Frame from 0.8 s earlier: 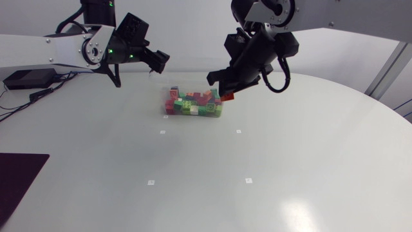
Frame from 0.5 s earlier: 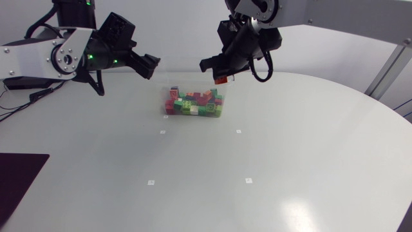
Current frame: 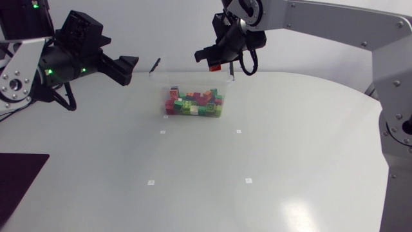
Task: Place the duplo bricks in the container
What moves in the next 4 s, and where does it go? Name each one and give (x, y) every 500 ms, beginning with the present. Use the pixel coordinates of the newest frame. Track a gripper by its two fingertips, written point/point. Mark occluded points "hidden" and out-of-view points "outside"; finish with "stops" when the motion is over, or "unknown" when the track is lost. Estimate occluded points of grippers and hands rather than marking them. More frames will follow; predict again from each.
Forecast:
orange duplo brick: (214, 66) (215, 70) (206, 85) (201, 94) stops
robot's left gripper: (113, 44)/(141, 64) (83, 64)/(118, 85) (58, 81)/(98, 99) (35, 95)/(80, 108) (28, 104)/(74, 115) (22, 108)/(69, 117) (20, 115)/(68, 123) (26, 121)/(71, 127) (45, 136)/(83, 139)
robot's right gripper: (210, 68)/(218, 66) (210, 71)/(218, 69) (205, 76)/(225, 69) (226, 61)/(253, 54) (270, 69)/(302, 62) (295, 85)/(331, 79) (317, 105)/(358, 99) (329, 121)/(371, 116) (326, 137)/(364, 135)

